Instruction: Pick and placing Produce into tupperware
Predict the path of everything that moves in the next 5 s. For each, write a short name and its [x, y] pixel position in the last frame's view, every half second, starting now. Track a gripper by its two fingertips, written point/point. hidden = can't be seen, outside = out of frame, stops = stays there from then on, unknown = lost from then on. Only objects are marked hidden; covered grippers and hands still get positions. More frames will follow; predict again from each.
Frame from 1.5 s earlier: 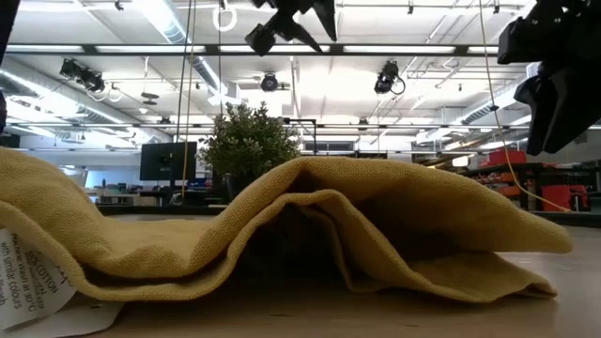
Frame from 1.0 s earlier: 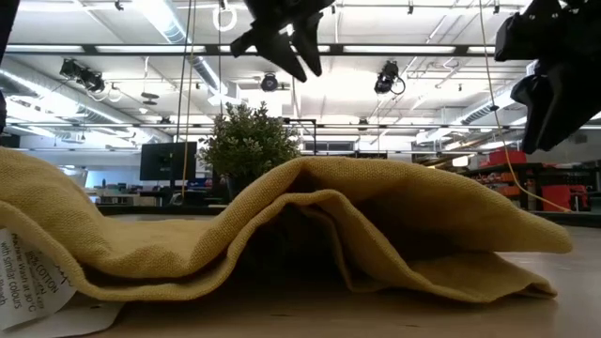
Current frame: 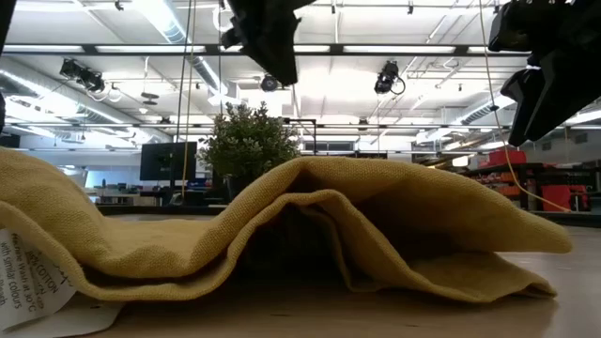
small red strawberry: hidden hidden hidden hidden hidden hidden [196, 36] [44, 109] hidden hidden hidden
robot's left gripper: [289, 82]/[295, 81] [293, 70]/[299, 68] [292, 60]/[299, 56] [292, 59]/[298, 55] [286, 34]/[290, 30] outside outside outside outside outside outside
robot's right gripper: [529, 140]/[513, 145] [529, 136]/[508, 141] [522, 181]/[501, 180] [537, 239]/[518, 229] [528, 237]/[520, 233] [362, 96]/[360, 105] [147, 20]/[152, 33] [30, 113]/[41, 120] outside/[26, 132] [196, 81]/[194, 100] [405, 69]/[391, 80]

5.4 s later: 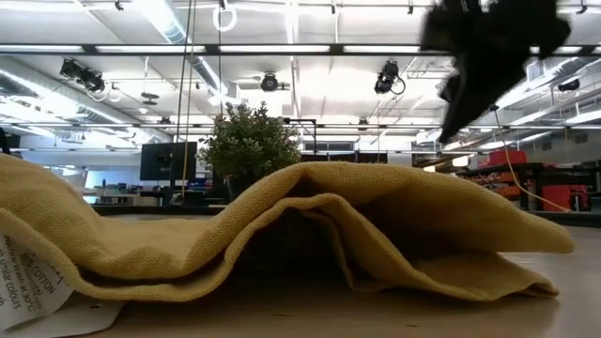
red tomato: hidden hidden hidden hidden hidden hidden [293, 108] [83, 27] [24, 161] hidden hidden
robot's right gripper: [448, 139]/[442, 145] [425, 178]/[429, 182] [408, 197]/[416, 200] [400, 199]/[408, 203] [395, 205]/[402, 209] [399, 205]/[400, 205] [322, 17]/[322, 17] outside outside [59, 77]/[70, 87] [345, 42]/[339, 49]

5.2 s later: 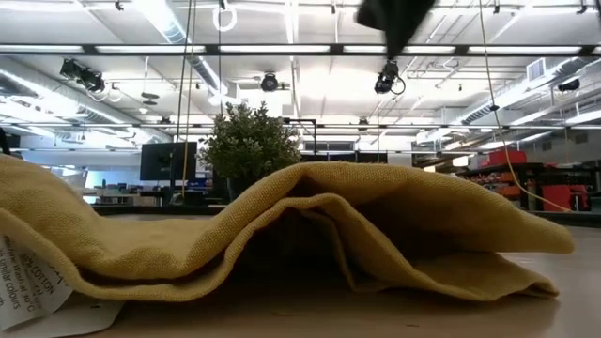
robot's right gripper: [402, 57]/[395, 62] [508, 145]/[495, 144] [421, 166]/[402, 156] [360, 215]/[336, 191] [347, 228]/[325, 206] [345, 230]/[328, 212] [304, 194]/[295, 185] outside outside outside/[1, 128] [13, 178]/[40, 176]

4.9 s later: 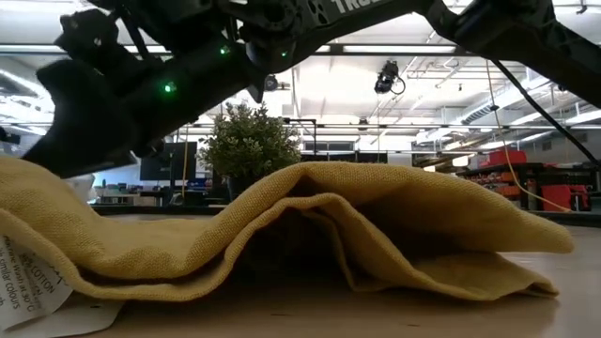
robot's right gripper: [8, 179]/[39, 177] [26, 142]/[27, 142] [76, 137]/[76, 137] outside outside [445, 18]/[445, 19] [460, 63]/[459, 63] [455, 61]/[454, 61] [453, 59]/[452, 60] [453, 59]/[452, 59] [446, 53]/[445, 53]

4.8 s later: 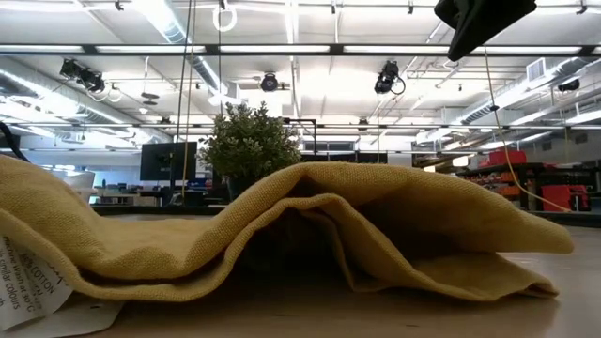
robot's left gripper: outside [100, 136]/[100, 136] outside [20, 6]/[20, 6] outside outside [114, 43]/[120, 34] [146, 30]/[153, 23] stops
robot's right gripper: [452, 58]/[451, 59] [445, 52]/[444, 52] [445, 52]/[444, 53] [446, 52]/[445, 53] [445, 52]/[444, 53] [446, 52]/[441, 55] [461, 101]/[440, 110] [453, 206]/[435, 206] [465, 252]/[446, 249] [450, 242]/[436, 240] [393, 191]/[388, 192]

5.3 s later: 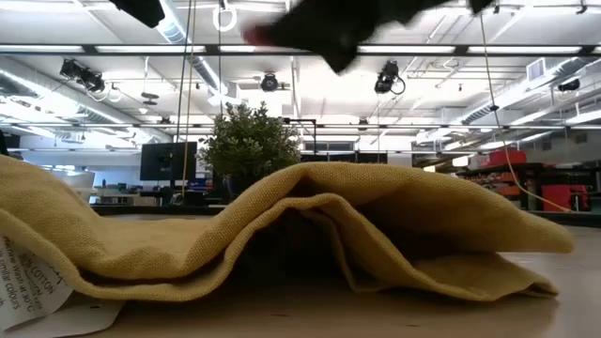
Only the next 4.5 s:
robot's left gripper: [156, 25]/[162, 18] [162, 24]/[169, 17] [164, 22]/[170, 17] [128, 37]/[132, 36] [126, 31]/[129, 29] [120, 19]/[122, 17] [145, 54]/[148, 51] [160, 56]/[163, 53] stops
robot's right gripper: [261, 37]/[261, 44] [48, 18]/[57, 28] outside [62, 97]/[79, 105] [258, 114]/[256, 116] [365, 96]/[361, 97] [564, 143]/[547, 140] outside outside outside

